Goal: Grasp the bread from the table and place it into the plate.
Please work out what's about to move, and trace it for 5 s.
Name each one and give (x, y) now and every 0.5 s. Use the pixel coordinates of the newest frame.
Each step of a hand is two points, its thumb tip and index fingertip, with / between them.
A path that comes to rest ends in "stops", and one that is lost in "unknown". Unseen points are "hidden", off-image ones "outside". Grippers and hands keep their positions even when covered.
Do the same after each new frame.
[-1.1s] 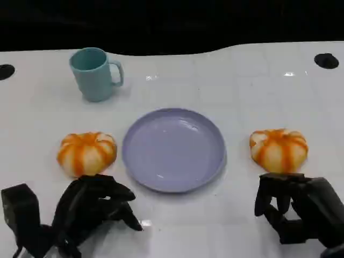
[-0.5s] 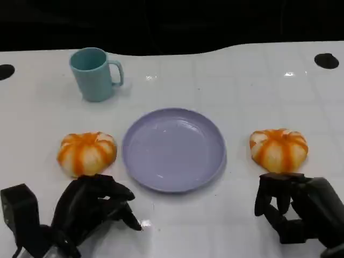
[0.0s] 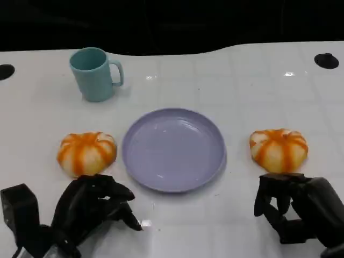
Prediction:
orange-striped bread bun: (278, 151) (278, 151) (278, 151) (278, 151) (279, 151) (279, 148) (278, 139) (273, 128) (249, 111) (205, 120) (189, 138)
right robot hand: (263, 206)/(257, 215) (261, 192)/(248, 184) (268, 181)/(256, 146) (275, 182)/(262, 129) (277, 183)/(259, 131) (276, 174)/(260, 129) (271, 163)/(260, 130) (264, 151)/(255, 126) (241, 136)/(232, 111) (200, 145)/(188, 122) (187, 159)/(168, 132)

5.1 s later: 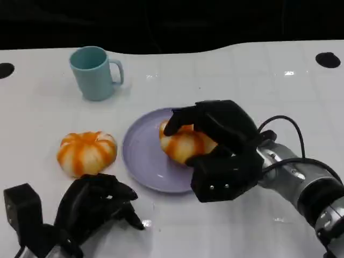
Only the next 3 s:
orange-striped bread bun: (188, 142) (172, 150) stops
right robot hand: (186, 162)/(166, 134) (177, 154)/(158, 112) (186, 153)/(168, 107) (213, 162)/(198, 135) (247, 182)/(235, 188) (262, 201)/(253, 209) (266, 205)/(259, 214)

